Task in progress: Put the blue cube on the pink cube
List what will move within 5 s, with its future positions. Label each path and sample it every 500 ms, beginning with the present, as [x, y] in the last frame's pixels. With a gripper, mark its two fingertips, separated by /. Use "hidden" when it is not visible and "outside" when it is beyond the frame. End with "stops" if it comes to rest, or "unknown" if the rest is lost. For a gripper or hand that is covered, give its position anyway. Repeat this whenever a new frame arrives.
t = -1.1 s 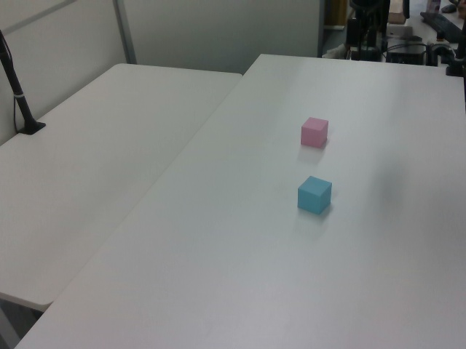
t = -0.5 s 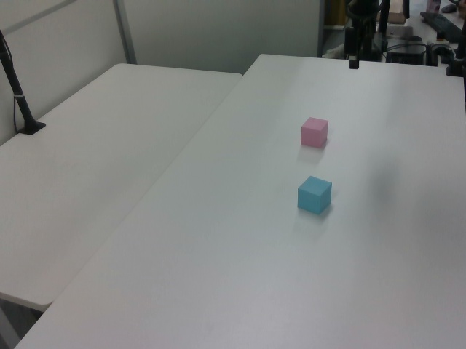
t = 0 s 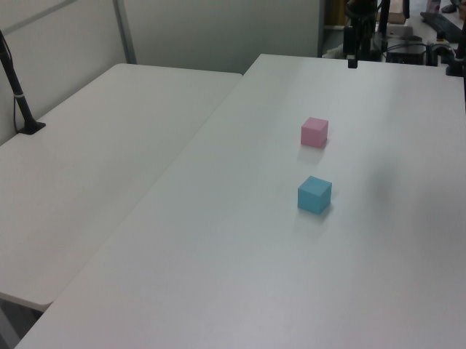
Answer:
blue cube: [315, 195] [315, 195] [315, 195] [315, 195] [314, 194] [315, 183] [330, 114] [332, 94] [322, 107] [317, 112] [315, 115]
gripper: [365, 55]/[353, 68] [357, 70]/[346, 83] [326, 114]/[316, 131] [317, 164]/[306, 185] [322, 183]/[313, 206] [322, 181]/[316, 196] [336, 100]/[331, 111] [347, 85]/[342, 94] [326, 104]/[321, 114] [323, 110]/[318, 121] [323, 94]/[313, 109]

